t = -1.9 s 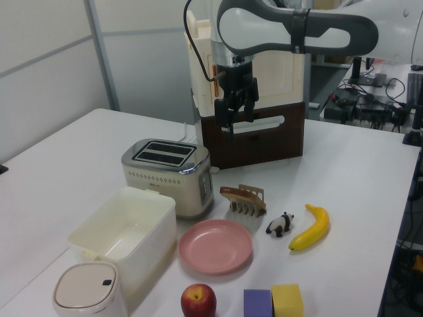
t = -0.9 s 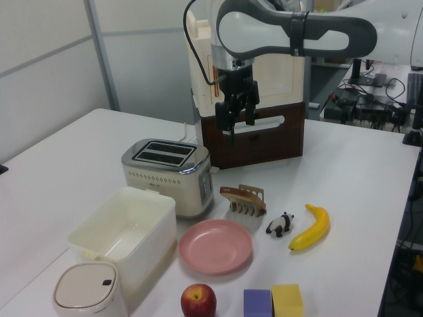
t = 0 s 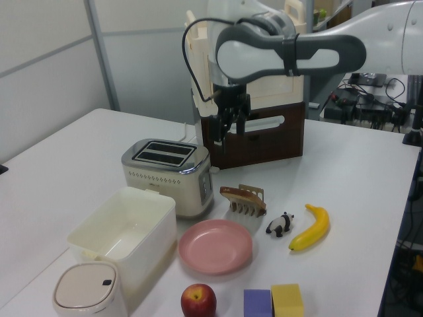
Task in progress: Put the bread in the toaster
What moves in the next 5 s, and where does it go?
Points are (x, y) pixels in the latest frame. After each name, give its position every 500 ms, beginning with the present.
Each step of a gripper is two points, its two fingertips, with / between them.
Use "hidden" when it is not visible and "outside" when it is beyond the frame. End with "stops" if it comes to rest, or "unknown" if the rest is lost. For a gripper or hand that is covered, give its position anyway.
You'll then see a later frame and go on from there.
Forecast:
slice of bread: (244, 201) (244, 201) (244, 201) (244, 201) (244, 201) (244, 201) (244, 201) (244, 198) (245, 197) (239, 185) (234, 162)
gripper: (240, 134)/(222, 151) (244, 154)/(227, 172) (249, 164)/(233, 183) (249, 169)/(234, 189) (248, 174)/(235, 194) (249, 177)/(236, 198) (249, 178)/(237, 199) (247, 186)/(241, 196) (245, 189)/(243, 192) (241, 178)/(240, 180) (239, 153)/(236, 155)

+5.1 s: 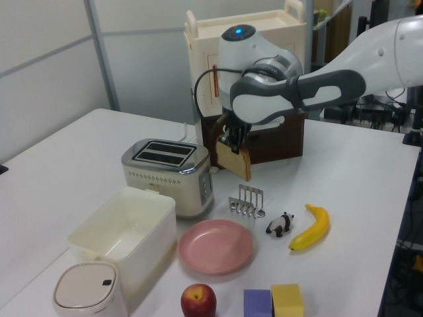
slice of bread: (233, 158) (224, 142) (214, 130) (209, 125) (206, 122) (199, 120) (188, 124) (174, 140) (170, 126) (165, 127) (163, 134)
gripper: (238, 150)/(236, 152) (230, 133)/(227, 135) (218, 116)/(215, 118) (216, 114)/(214, 115) (213, 112)/(210, 114) (206, 110)/(204, 112) (194, 113)/(192, 115) (180, 130)/(177, 132) (177, 116)/(174, 118) (172, 118)/(169, 119) (169, 125)/(167, 126)

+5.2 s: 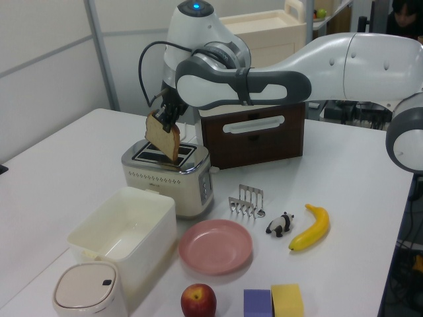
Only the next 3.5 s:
slice of bread: (163, 137) (166, 144) (164, 151) (161, 160) (161, 163) stops
gripper: (169, 128)/(167, 129) (173, 137)/(170, 139) (175, 142)/(171, 145) (182, 140)/(166, 154) (191, 122)/(170, 139) (231, 99)/(209, 115) (240, 99)/(219, 113) (235, 104)/(214, 118)

